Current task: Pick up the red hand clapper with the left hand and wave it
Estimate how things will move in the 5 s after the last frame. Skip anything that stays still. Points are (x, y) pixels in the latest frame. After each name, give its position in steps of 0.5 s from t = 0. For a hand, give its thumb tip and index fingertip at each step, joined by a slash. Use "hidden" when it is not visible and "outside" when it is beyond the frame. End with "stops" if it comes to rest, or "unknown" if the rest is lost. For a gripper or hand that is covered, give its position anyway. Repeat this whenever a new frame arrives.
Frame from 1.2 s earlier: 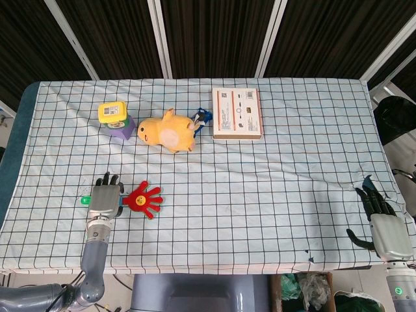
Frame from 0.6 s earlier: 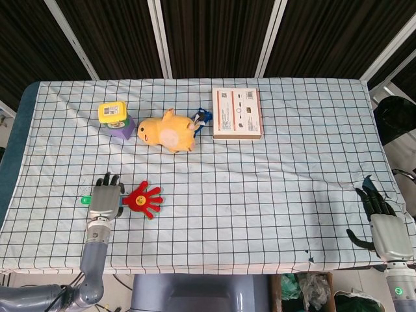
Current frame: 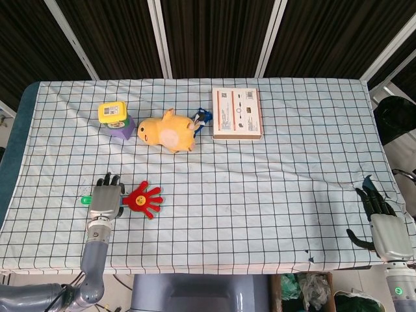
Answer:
red hand clapper with green handle: (125, 200) (126, 200) (127, 197) (132, 189) (146, 185) (162, 191) (131, 183) (116, 190) (152, 191) (121, 186) (131, 191)
left robot hand: (121, 206)/(122, 185) (121, 205)/(122, 185) (123, 202)/(124, 187) (132, 197)/(130, 186) (146, 194)/(146, 183) (153, 200)/(154, 188) (127, 192)/(128, 181) (117, 197)/(117, 184) (145, 201)/(145, 189) (122, 194)/(122, 182) (129, 198)/(130, 186)

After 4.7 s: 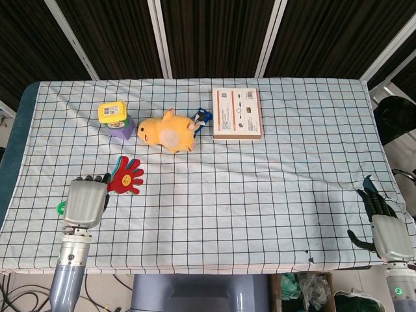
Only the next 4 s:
red hand clapper with green handle: (105, 188) (148, 192) (138, 192) (119, 194) (159, 194) (157, 196) (144, 201) (136, 204) (136, 204)
left robot hand: (108, 194)/(108, 181) (144, 201)/(145, 189) (136, 200)/(138, 188) (119, 201)/(119, 189) (151, 203)/(152, 191) (150, 204)/(153, 189) (134, 209)/(138, 180) (108, 212)/(110, 172) (84, 213)/(80, 168)

